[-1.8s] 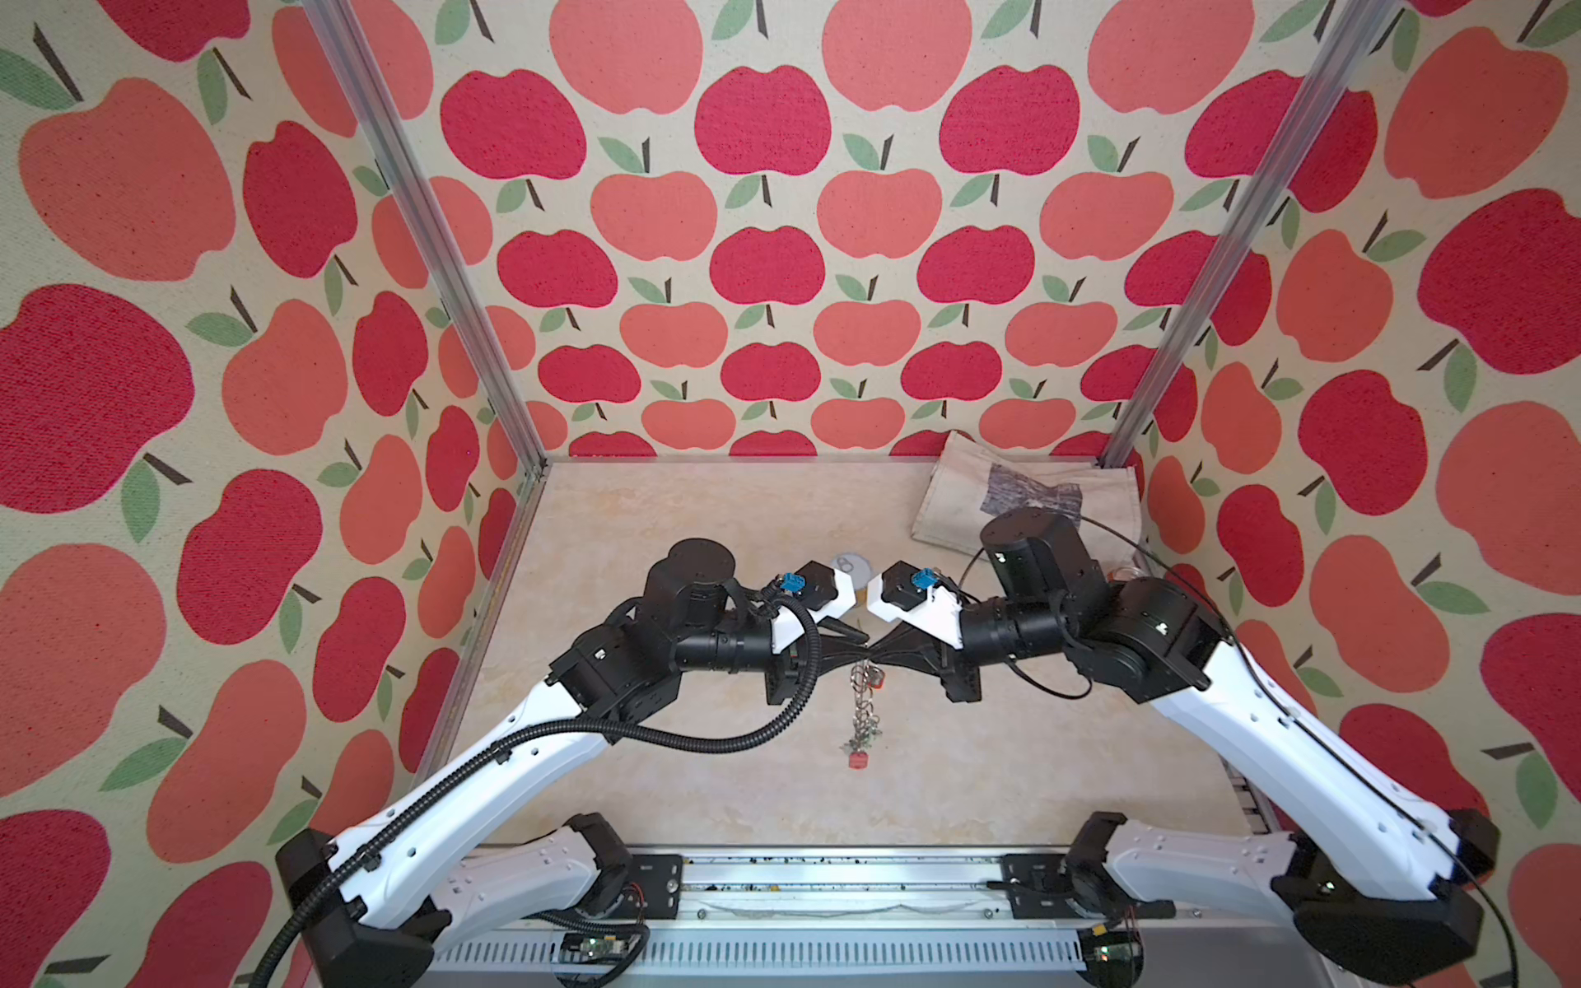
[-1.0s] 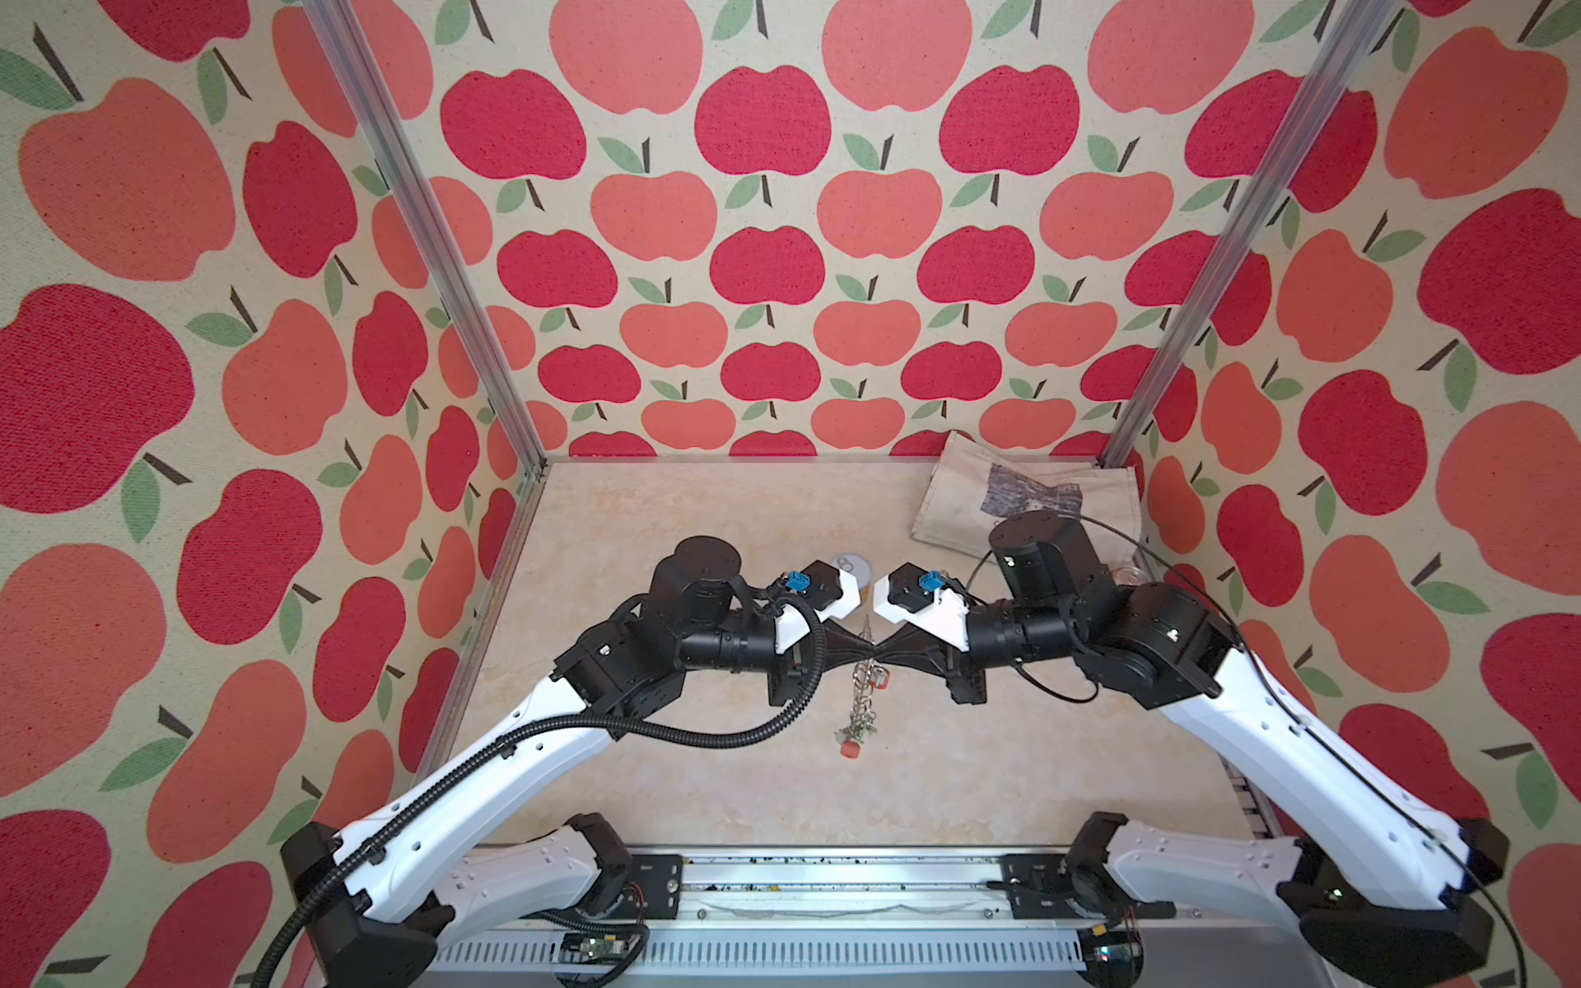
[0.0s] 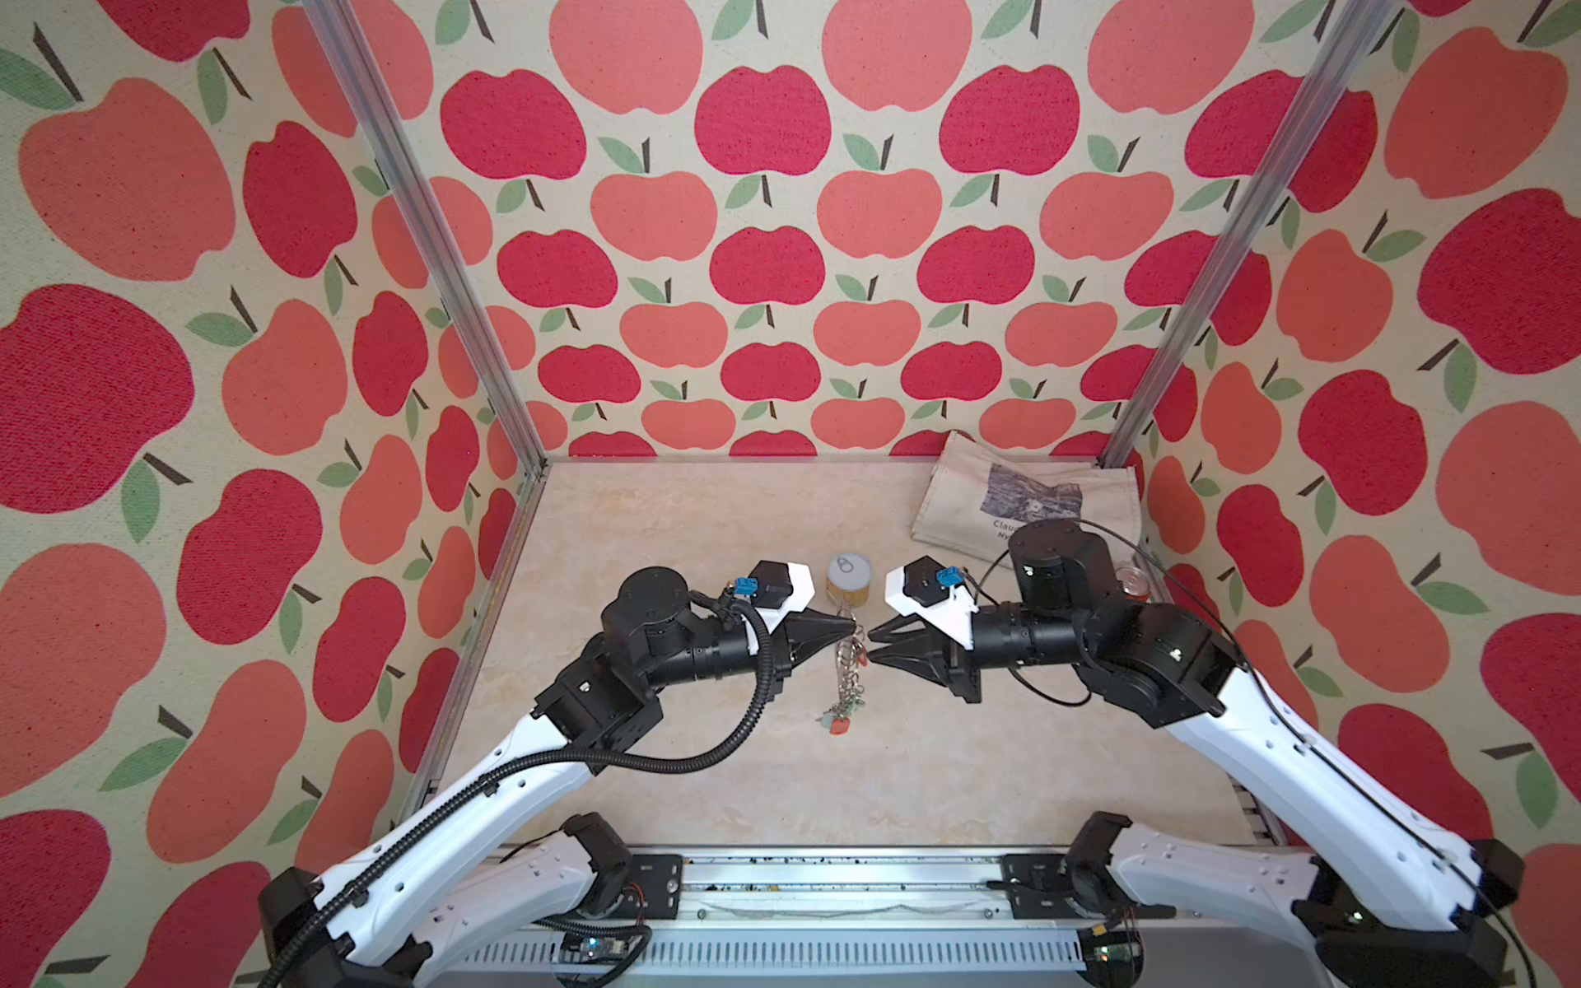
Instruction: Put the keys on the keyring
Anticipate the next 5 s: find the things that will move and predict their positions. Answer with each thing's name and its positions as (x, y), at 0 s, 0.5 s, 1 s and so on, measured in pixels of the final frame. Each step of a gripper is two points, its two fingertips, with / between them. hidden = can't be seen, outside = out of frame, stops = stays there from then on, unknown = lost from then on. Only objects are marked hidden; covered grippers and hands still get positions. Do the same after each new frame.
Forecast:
robot's left gripper: (852, 625)/(853, 626) (851, 612)/(851, 613) (850, 606)/(851, 607) (851, 608)/(851, 609) (849, 609)/(849, 610) (846, 606)/(846, 607) (840, 598)/(840, 599) stops
robot's right gripper: (870, 655)/(871, 637) (869, 627)/(870, 615) (866, 629)/(865, 618) (865, 622)/(865, 621) (858, 628)/(858, 628) (843, 634)/(843, 627) (877, 639)/(877, 618) (864, 605)/(864, 592) (854, 605)/(853, 596) stops

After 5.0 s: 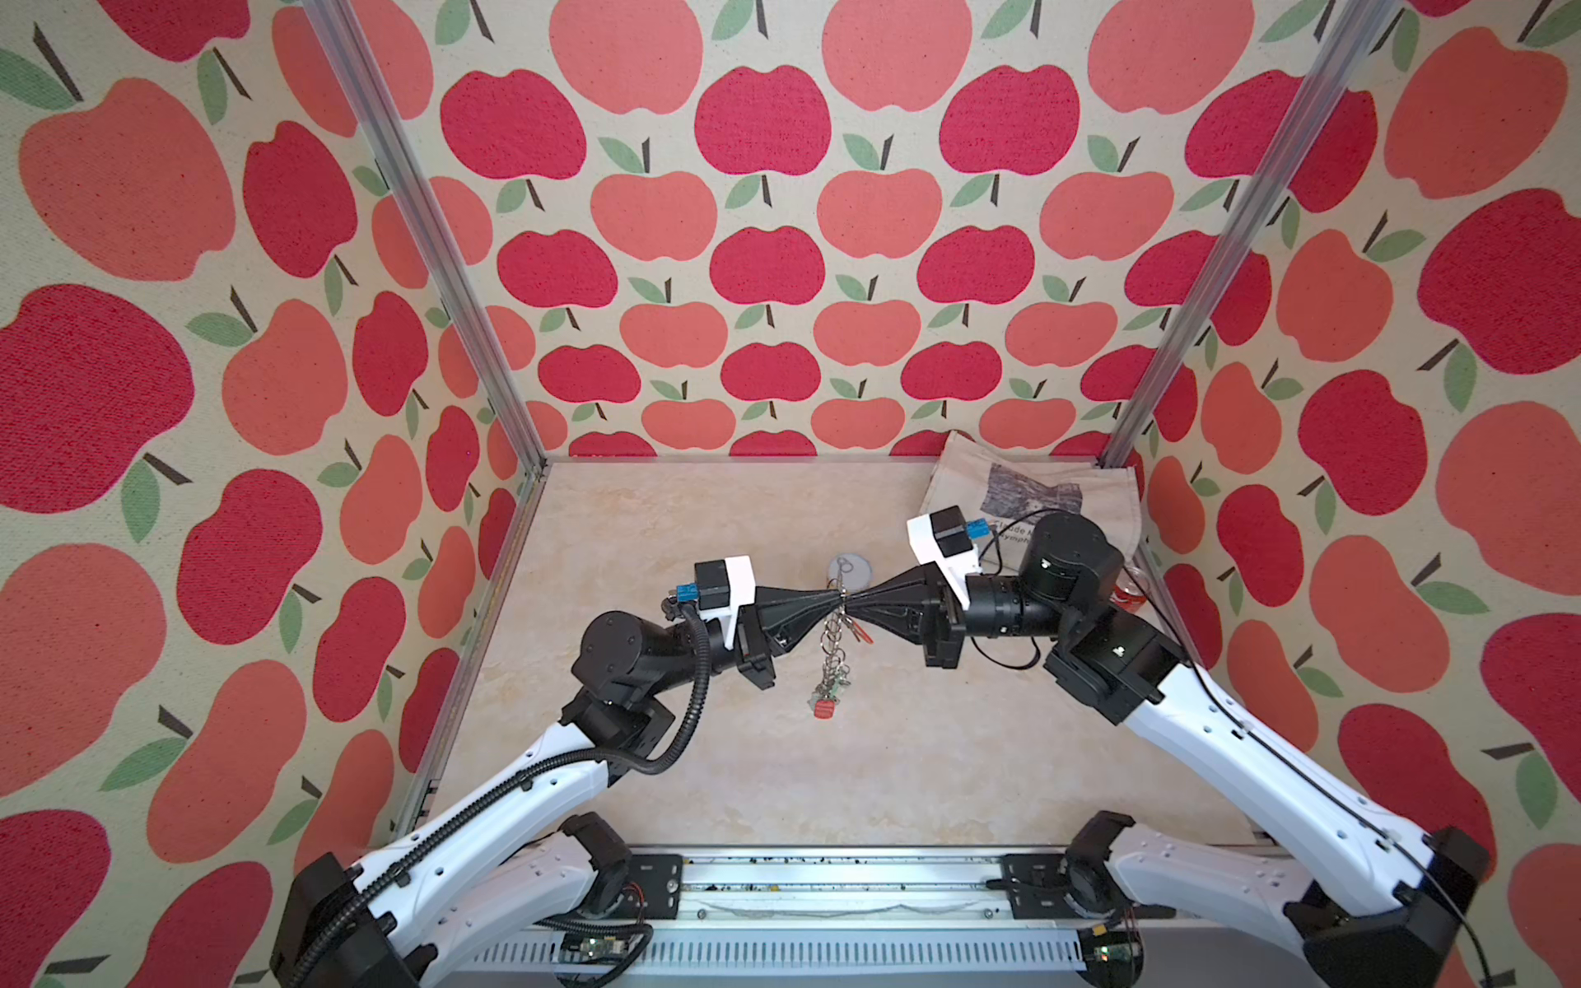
metal keyring holder with tagged keys: (833, 647) (860, 663) (864, 659) (863, 669) stops
key with red tag: (857, 627) (873, 644) (876, 658) (873, 665) (872, 669) (872, 667) (872, 669) stops
robot's left gripper: (838, 595)/(839, 596) (815, 567)/(835, 612) (849, 612)/(855, 639) (863, 625)/(865, 642) (870, 632)/(871, 644) (874, 639)/(874, 645) (873, 640)/(873, 640) (863, 626)/(863, 628) (850, 622)/(850, 650) (861, 628)/(860, 655) (866, 643)/(865, 649)
robot's right gripper: (846, 607)/(846, 606) (874, 621)/(875, 620) (881, 638)/(881, 637) (878, 644)/(878, 644) stops

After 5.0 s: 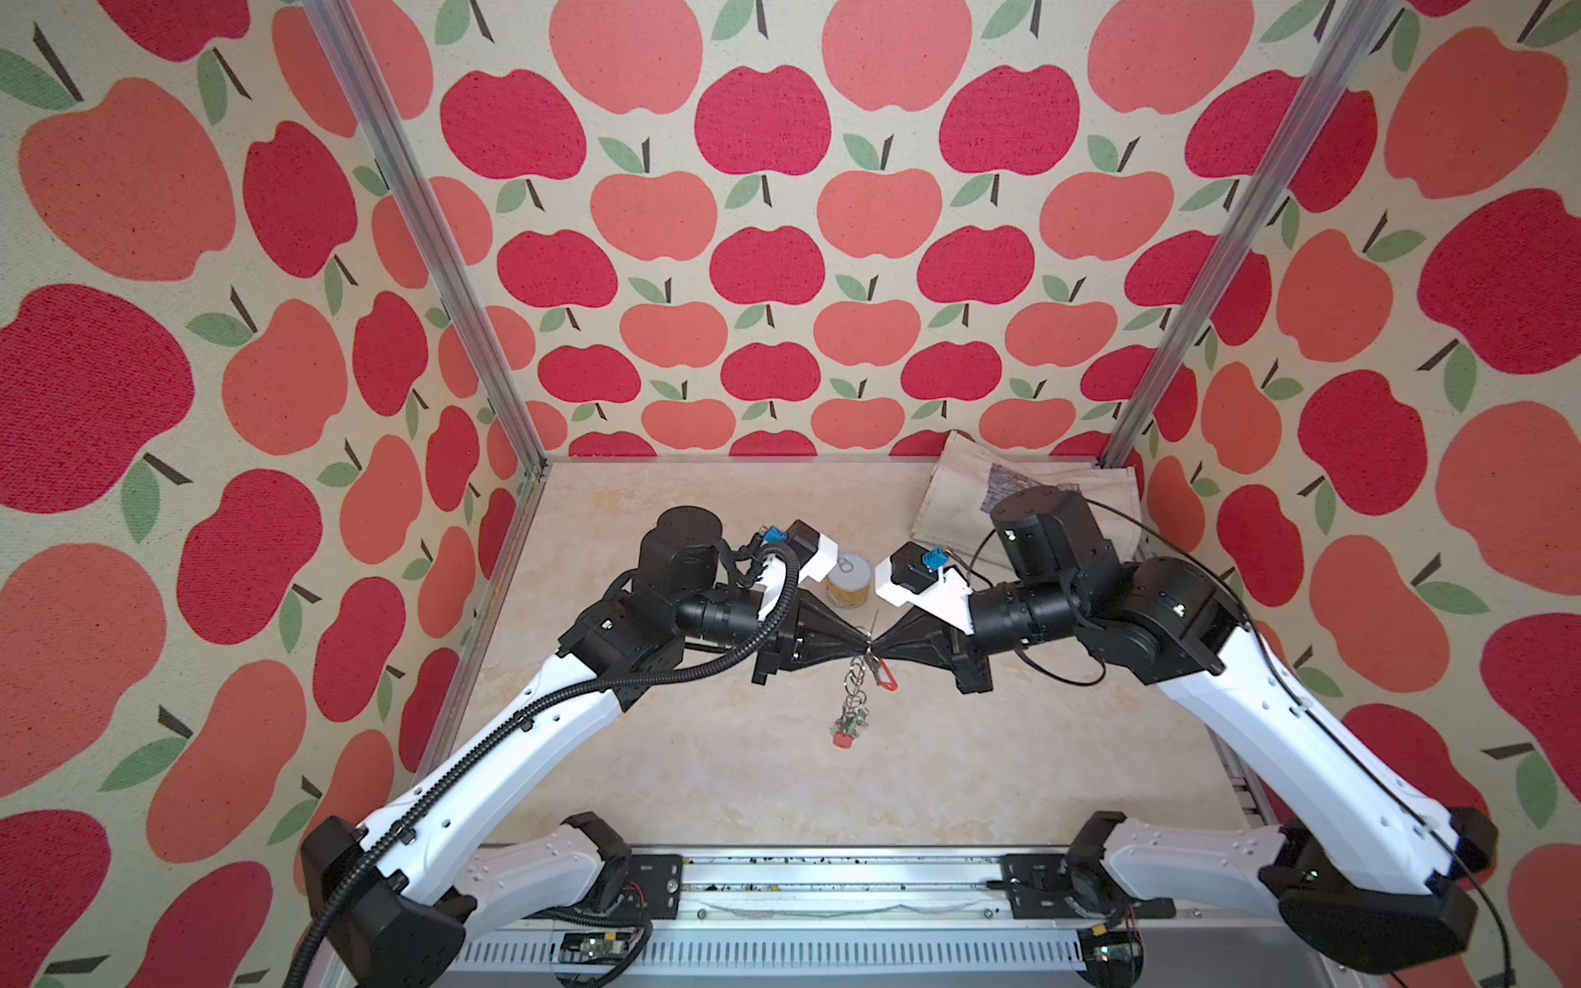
metal keyring holder with tagged keys: (857, 679) (860, 682) (855, 674) (855, 662) (855, 642) (837, 640) (862, 650) stops
key with red tag: (884, 672) (887, 672) (874, 655) (873, 628) (870, 613) (852, 620) (870, 617) (868, 617) (865, 621) stops
robot's left gripper: (866, 644)/(866, 648) (868, 644)/(868, 645) (860, 624)/(860, 625) (860, 604)/(860, 605) (858, 591)/(859, 592) stops
robot's right gripper: (875, 650)/(875, 649) (876, 651)/(876, 650) (882, 655)/(883, 634) (872, 642)/(874, 622) (867, 623)/(867, 621) (850, 632)/(851, 630) (884, 621)/(888, 600) (877, 597)/(878, 586) (870, 594)/(871, 585) stops

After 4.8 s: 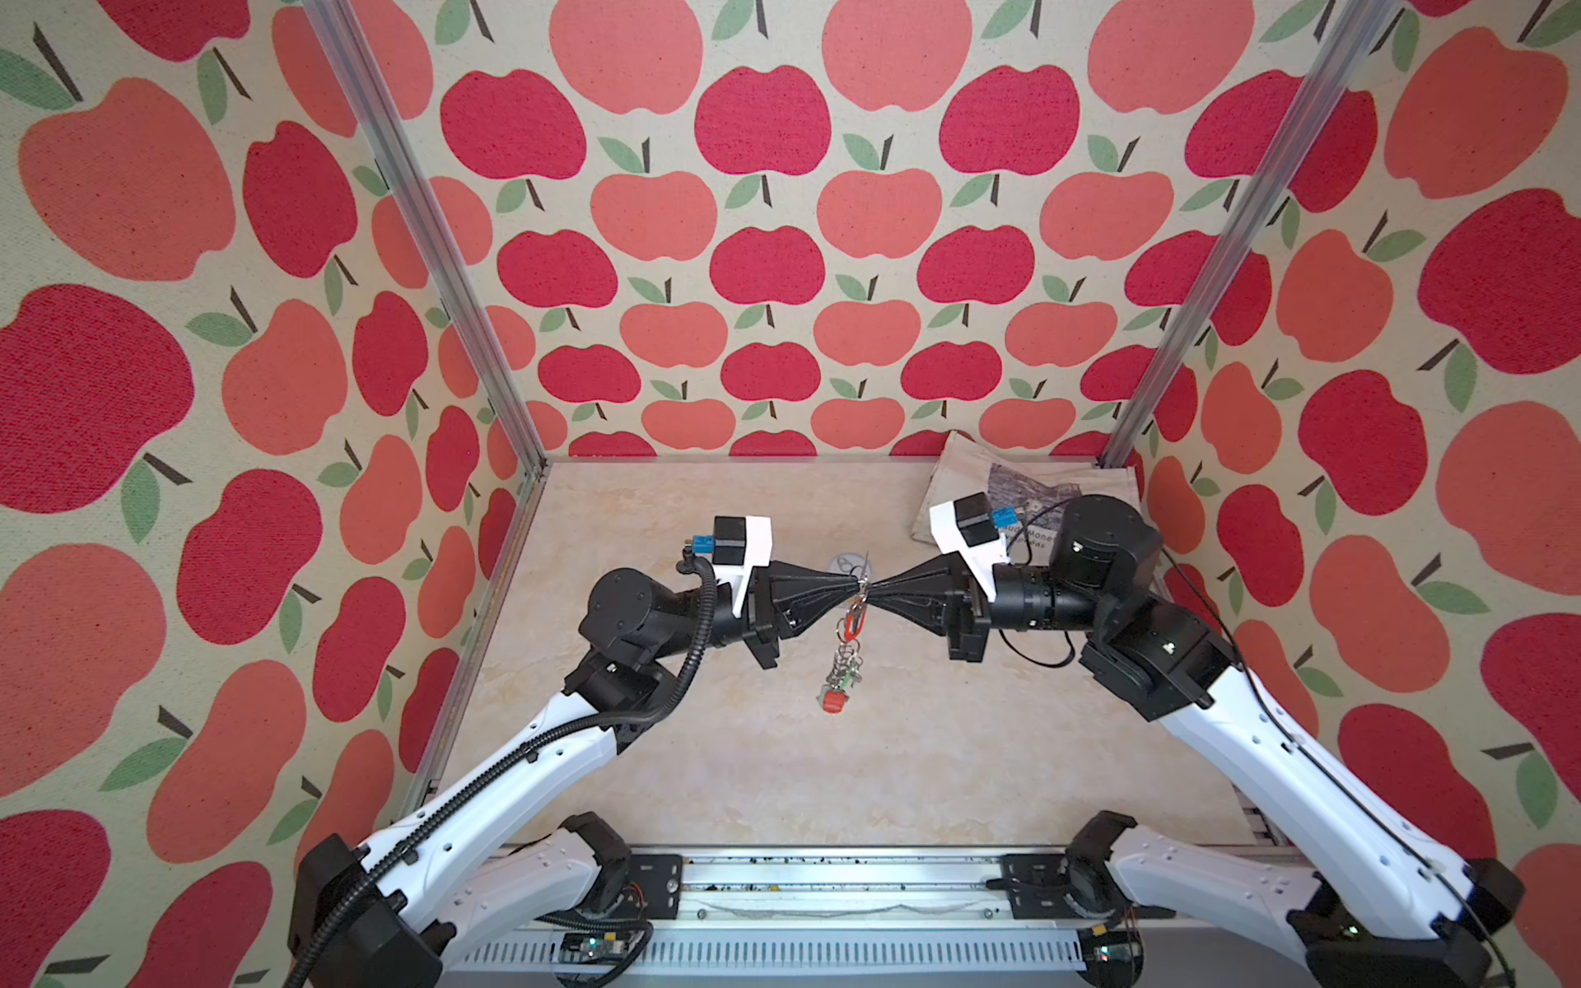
metal keyring holder with tagged keys: (850, 640) (860, 652) (859, 675) (858, 681) (858, 682) (853, 693) (850, 695) (850, 679) (854, 668) stops
key with red tag: (852, 620) (865, 632) (867, 657) (865, 672) (866, 677) (870, 679) (869, 677) (863, 658) (862, 646) stops
robot's left gripper: (856, 583)/(856, 584) (851, 586)/(855, 606) (854, 595)/(859, 626) (861, 625)/(861, 646) (870, 636)/(870, 652) (872, 645)/(872, 653) (871, 649)/(871, 650) (861, 629)/(861, 630) (864, 611)/(864, 612) (858, 603)/(858, 604) (853, 599)/(853, 600)
robot's right gripper: (867, 595)/(867, 594) (877, 601)/(877, 600) (879, 639)/(879, 638) (877, 654)/(877, 653) (875, 660)/(875, 659) (875, 659)/(875, 659) (875, 659)/(875, 658) (889, 658)/(889, 637) (867, 648)/(869, 625) (869, 625)/(869, 623) (864, 635)/(865, 633)

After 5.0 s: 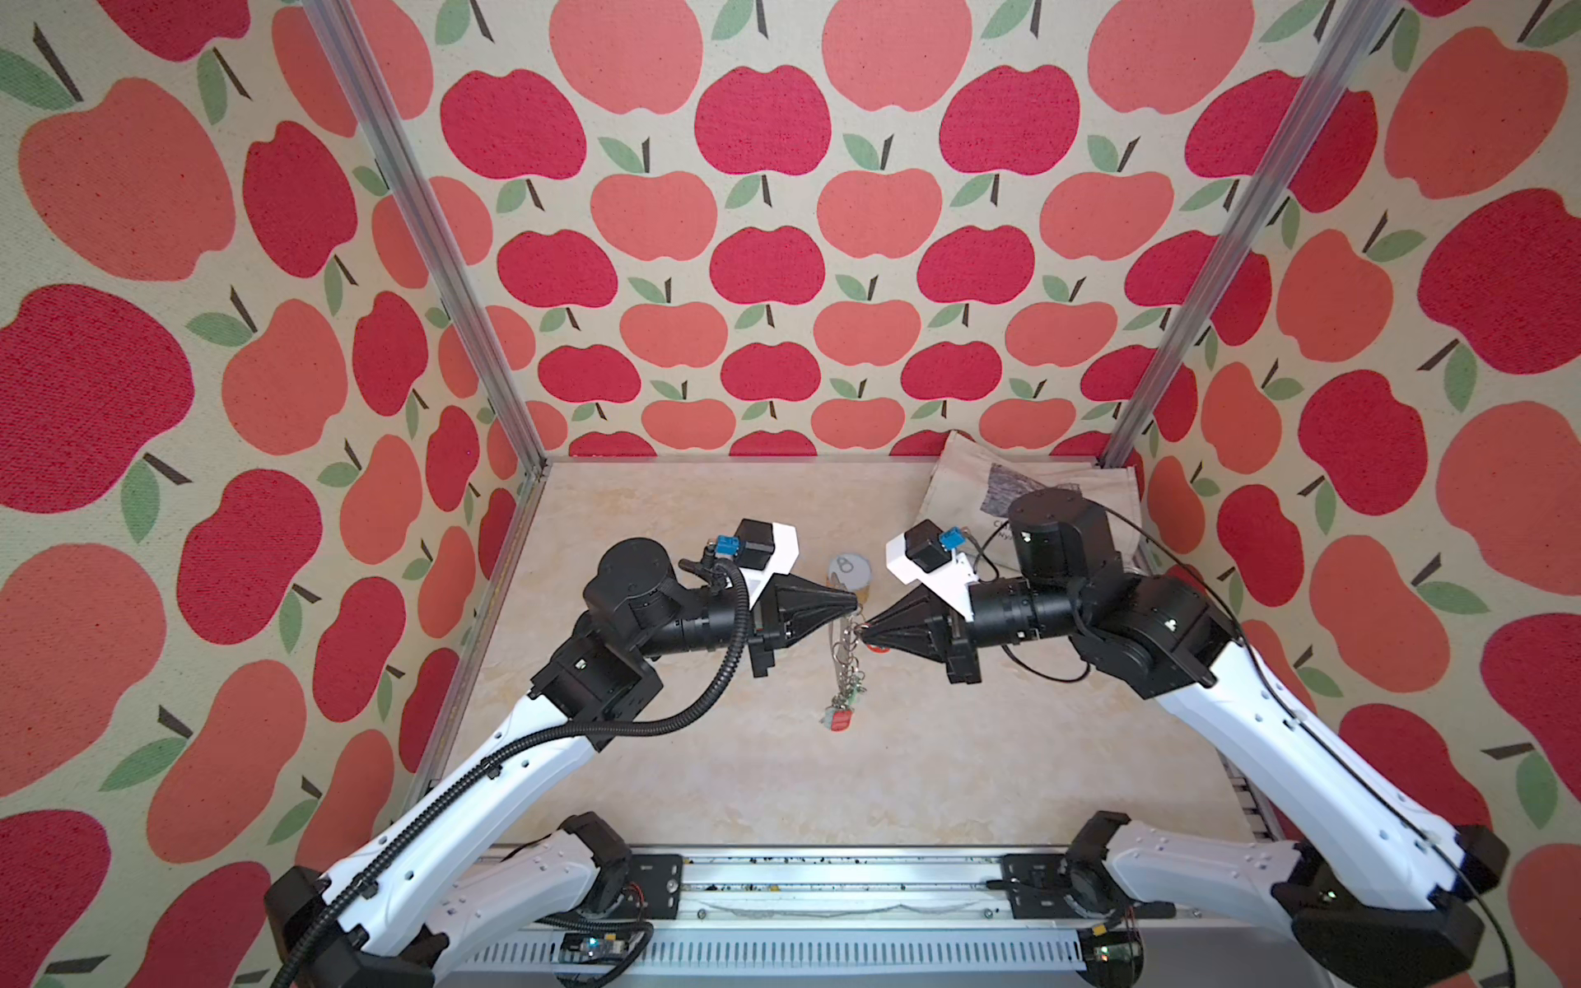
metal keyring holder with tagged keys: (845, 659) (842, 648) (843, 644) (848, 648) (848, 650) (840, 655) (844, 664) (848, 675) (853, 686) (851, 695) (845, 681)
robot's left gripper: (853, 598)/(853, 599) (853, 598)/(853, 599) (850, 591)/(850, 592) (850, 593)/(851, 594) (850, 593)/(850, 594) (850, 594)/(850, 595) (841, 588)/(848, 624) (862, 611)/(866, 635) (866, 620)/(869, 644) (864, 622)/(868, 639) (865, 628)/(865, 629)
robot's right gripper: (863, 636)/(863, 634) (843, 635)/(843, 633) (866, 644)/(867, 621) (865, 606)/(866, 588) (857, 609)/(857, 600) (857, 609)/(857, 608) (875, 618)/(875, 617) (873, 640)/(873, 639) stops

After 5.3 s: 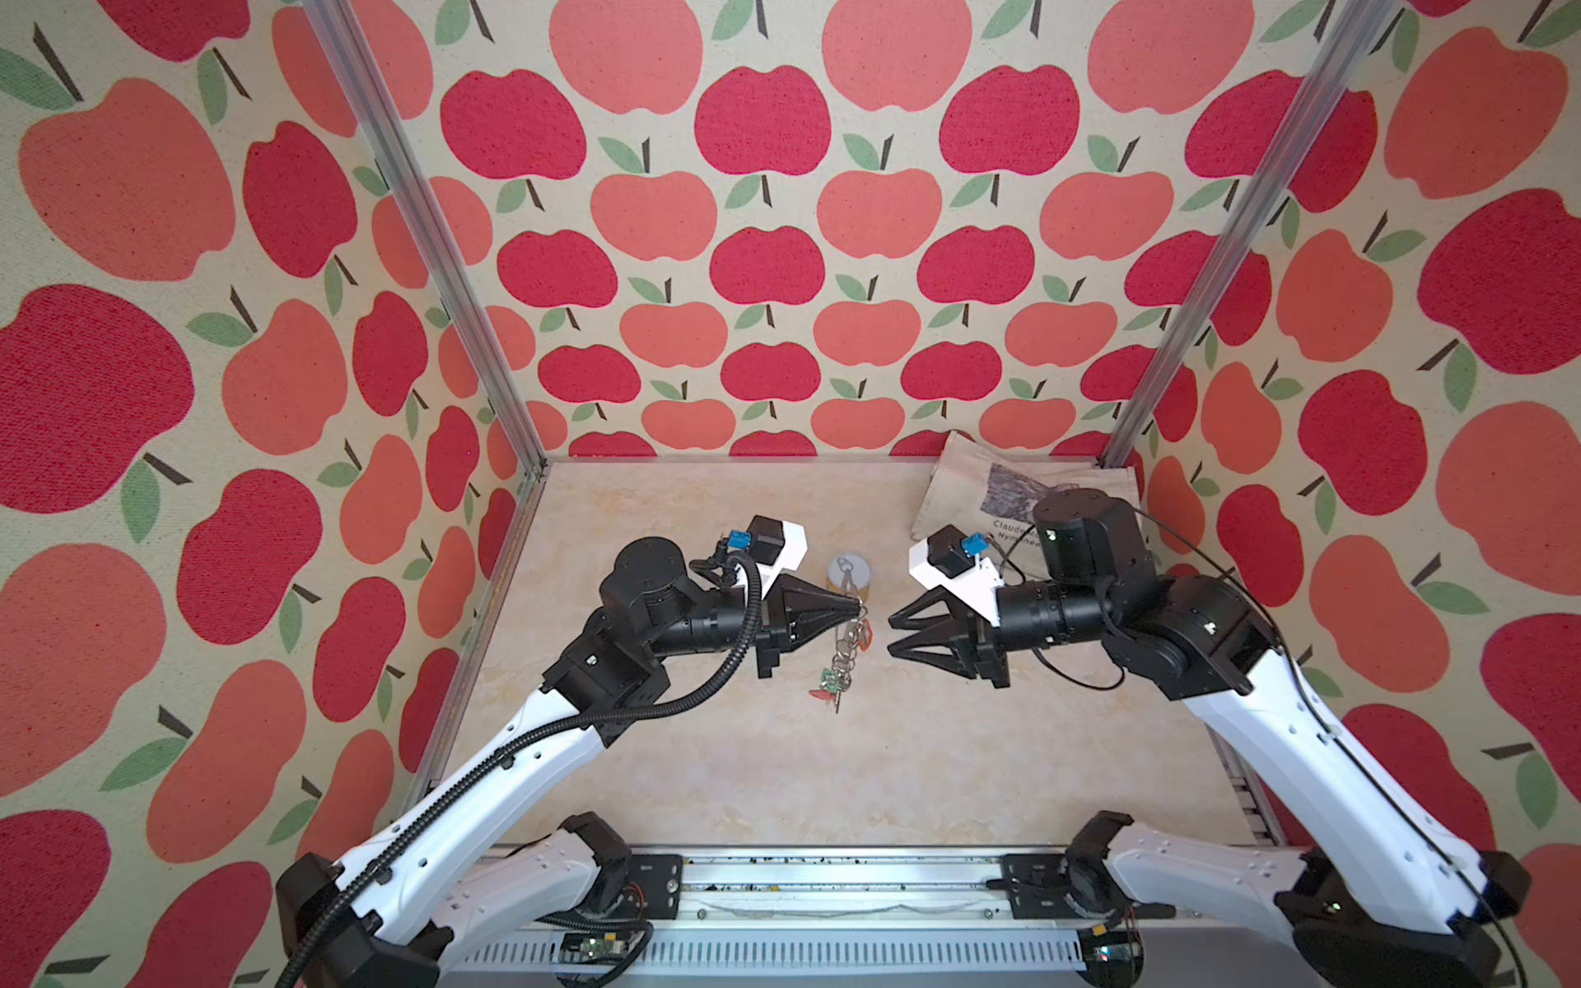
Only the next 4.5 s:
robot's left gripper: (857, 606)/(857, 607) (858, 591)/(858, 592) (857, 588)/(857, 589) (856, 582)/(856, 583) (851, 578)/(851, 580) stops
robot's right gripper: (890, 649)/(891, 624) (875, 629)/(876, 603) (867, 629)/(865, 604) (859, 631)/(858, 617) (849, 631)/(847, 618) (845, 627)/(844, 624) (866, 621)/(866, 619) (868, 621)/(869, 618) (859, 624)/(859, 615) (849, 645)/(848, 622)

